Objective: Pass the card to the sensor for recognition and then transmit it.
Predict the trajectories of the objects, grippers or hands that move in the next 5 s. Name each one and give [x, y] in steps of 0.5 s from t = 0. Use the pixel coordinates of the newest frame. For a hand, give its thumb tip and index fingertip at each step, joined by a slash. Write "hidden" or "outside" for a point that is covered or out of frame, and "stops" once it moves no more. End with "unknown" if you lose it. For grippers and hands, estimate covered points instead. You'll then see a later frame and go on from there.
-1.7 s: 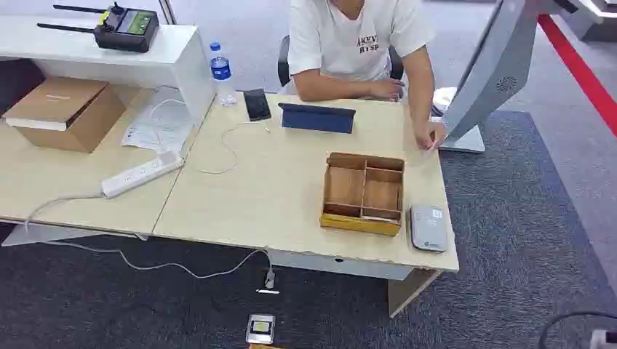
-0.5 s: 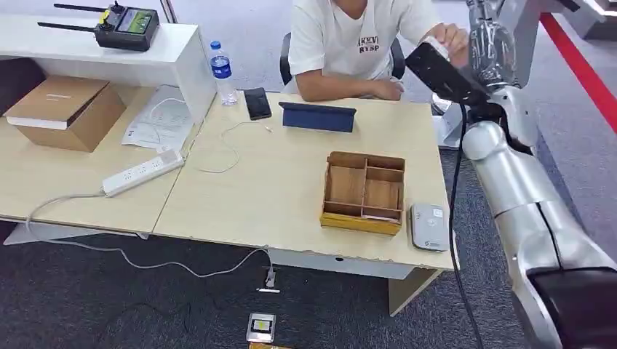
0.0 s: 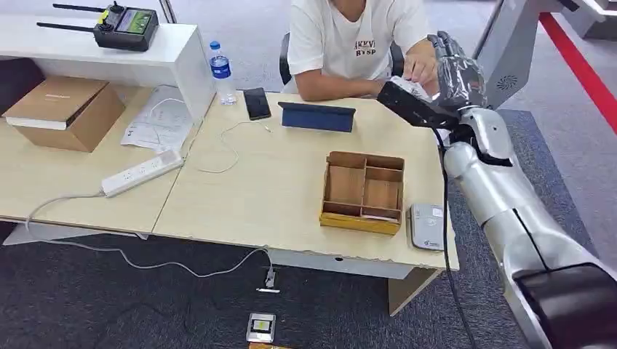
white printed card: hidden hidden [435, 86] [434, 101] [449, 143] [467, 182] [468, 205] [453, 217] [443, 221] [441, 222] [451, 201]
robot hand: [421, 88]/[431, 37] [426, 88]/[431, 57] [430, 89]/[431, 77] [429, 103]/[428, 95] [443, 146]/[442, 137] [460, 186]/[461, 178] [463, 209]/[465, 201] [449, 221]/[451, 212] [440, 225]/[442, 218] [438, 227]/[438, 219] [446, 205]/[447, 197]
human hand on the left: [395, 83]/[400, 91] [395, 83]/[400, 92] [395, 84]/[400, 92] [392, 85]/[396, 95] [387, 86]/[391, 97] [383, 87]/[388, 98] [380, 88]/[387, 98] stops
human hand on the right: [411, 80]/[405, 79] [417, 80]/[418, 80] [423, 81]/[430, 82] [406, 117]/[411, 125] [391, 147]/[396, 157] [388, 151]/[394, 160] stops

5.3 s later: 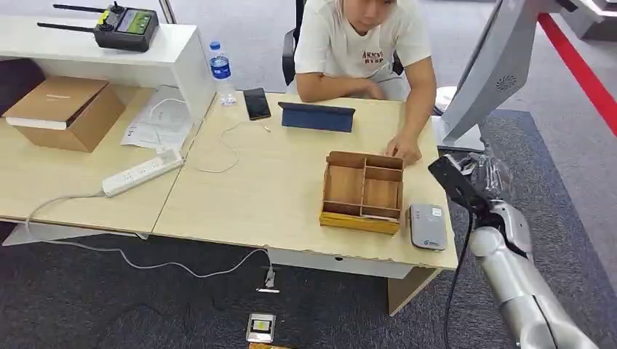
white printed card: [466, 170] [458, 144] [450, 119] [443, 98] [438, 98] [428, 107] [409, 130] hidden [408, 135] stops
robot hand: [459, 174]/[460, 165] [451, 148]/[452, 139] [444, 123]/[444, 114] [437, 102]/[437, 93] [432, 102]/[432, 93] [426, 103]/[431, 86] [418, 105]/[436, 69] [393, 108]/[424, 96] [386, 168]/[411, 136] [383, 198]/[404, 148] [372, 209]/[383, 165]
human hand on the right: [388, 151]/[394, 160] [404, 133]/[411, 139] [421, 115]/[427, 119] [433, 100]/[440, 102] [428, 100]/[436, 103] [424, 102]/[433, 107] [423, 109]/[430, 113] [415, 108]/[424, 117] [384, 137]/[388, 145] [375, 144]/[379, 151] [371, 143]/[374, 150]

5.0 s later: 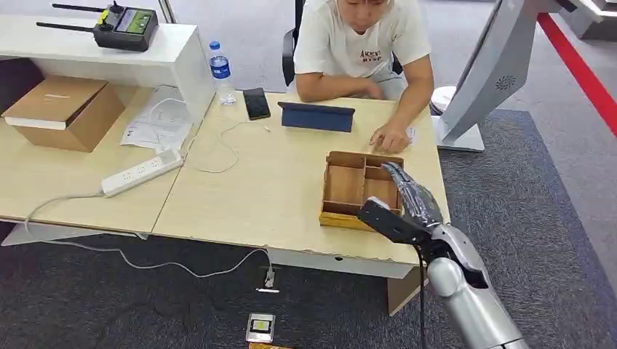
pale yellow card: hidden [380, 219] [380, 219] [380, 219] [380, 219] [380, 219] [380, 219] [380, 217] [381, 216] [383, 214] [387, 205]
robot hand: [372, 209]/[383, 165] [362, 228]/[367, 181] [361, 238]/[365, 182] [363, 239]/[367, 185] [370, 232]/[378, 179] [374, 231]/[382, 179] [376, 231]/[383, 181] [377, 228]/[378, 204] [374, 227]/[372, 216] [376, 226]/[374, 217] [385, 213]/[384, 201]

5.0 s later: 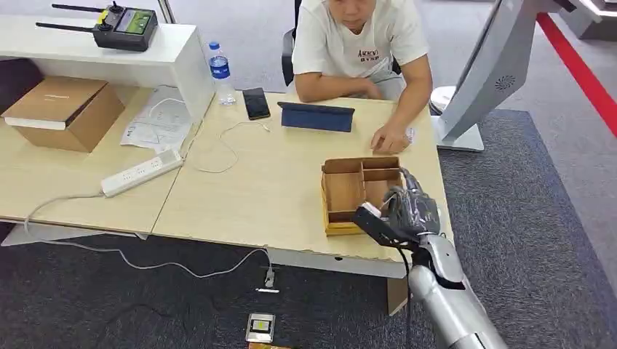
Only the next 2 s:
pale yellow card: [387, 205] [423, 91] [418, 85] [412, 79] [409, 76]
robot hand: [385, 213]/[384, 201] [427, 94]/[421, 81] [419, 90]/[415, 79] [411, 86]/[409, 77] [406, 84]/[405, 75]
human hand on the right: [371, 147]/[375, 152] [381, 132]/[386, 141] [389, 110]/[393, 119] [397, 88]/[401, 96] [402, 75]/[406, 83]

